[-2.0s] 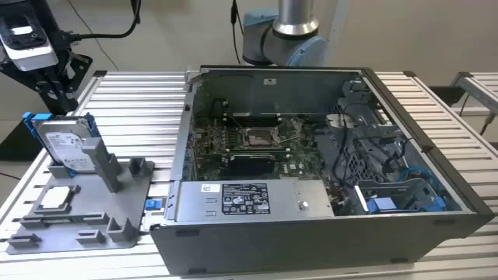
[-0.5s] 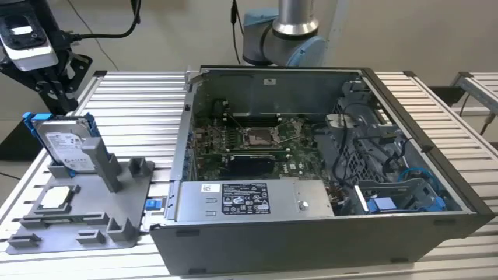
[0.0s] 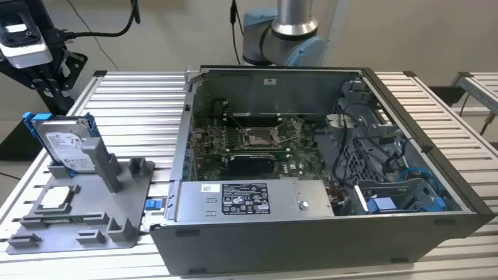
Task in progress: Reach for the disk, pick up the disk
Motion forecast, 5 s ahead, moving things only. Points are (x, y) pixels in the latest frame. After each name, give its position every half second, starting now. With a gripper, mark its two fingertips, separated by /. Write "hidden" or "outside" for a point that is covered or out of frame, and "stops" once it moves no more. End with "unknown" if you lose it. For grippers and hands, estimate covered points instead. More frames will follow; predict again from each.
gripper: (76, 115)/(76, 115) (64, 115)/(64, 115) (52, 116)/(52, 116) (45, 117)/(45, 117) stops

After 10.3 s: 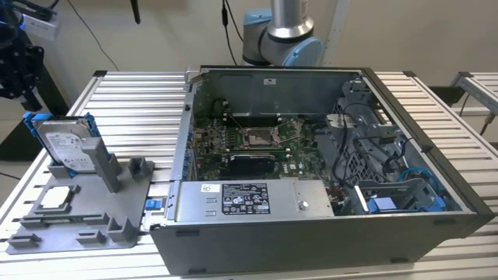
gripper: (43, 119)/(43, 119) (44, 120)/(44, 120) (44, 120)/(44, 120) (56, 100)/(24, 131) (57, 102)/(26, 133) (58, 105)/(30, 137) (59, 108)/(34, 139) (61, 109)/(38, 140) (62, 112)/(41, 143) (63, 116)/(45, 147) (65, 119)/(48, 150)

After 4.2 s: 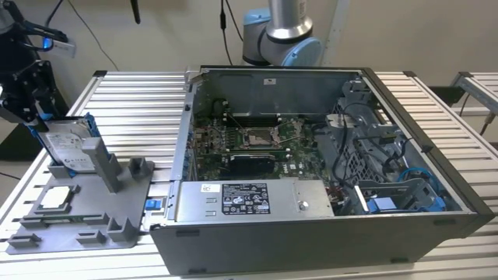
gripper: (62, 114)/(43, 145) (64, 117)/(46, 148) (65, 121)/(49, 151) (67, 124)/(51, 155) (70, 127)/(54, 158) (71, 129)/(56, 160) (67, 148)/(67, 148) stops

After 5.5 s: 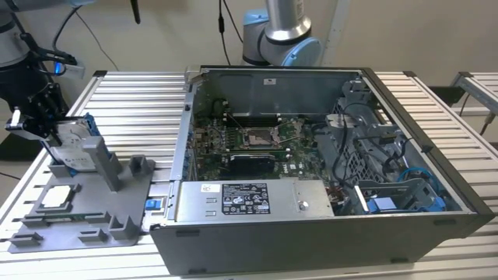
hard disk in blue caddy: (70, 143) (70, 143) (70, 143) (70, 142) (69, 140) (67, 135) (63, 130) (60, 124) (57, 119) (54, 112) (51, 106)
gripper: (67, 148)/(67, 148) (67, 148)/(67, 148) (67, 148)/(67, 148) (67, 148)/(67, 148) (65, 144)/(65, 144) (61, 139)/(61, 139) (57, 133)/(57, 133) (53, 127)/(53, 127) (49, 121)/(49, 121) (45, 115)/(45, 115) (41, 109)/(41, 109)

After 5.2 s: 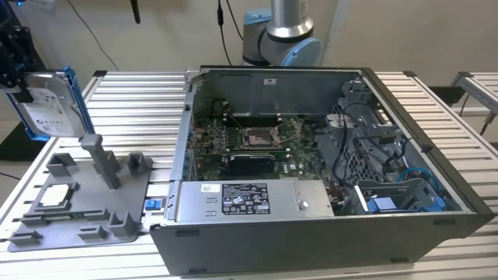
hard disk in blue caddy: (50, 104) (46, 98) (43, 91) (40, 85) (42, 81) (37, 71) (31, 59) (24, 47) (19, 37) (17, 34) (16, 33)
gripper: (39, 107)/(39, 107) (35, 102)/(35, 102) (31, 95)/(31, 95) (27, 89)/(27, 89) (30, 86)/(30, 86) (24, 77)/(24, 77) (16, 64)/(16, 64) (7, 51)/(7, 51) outside outside outside

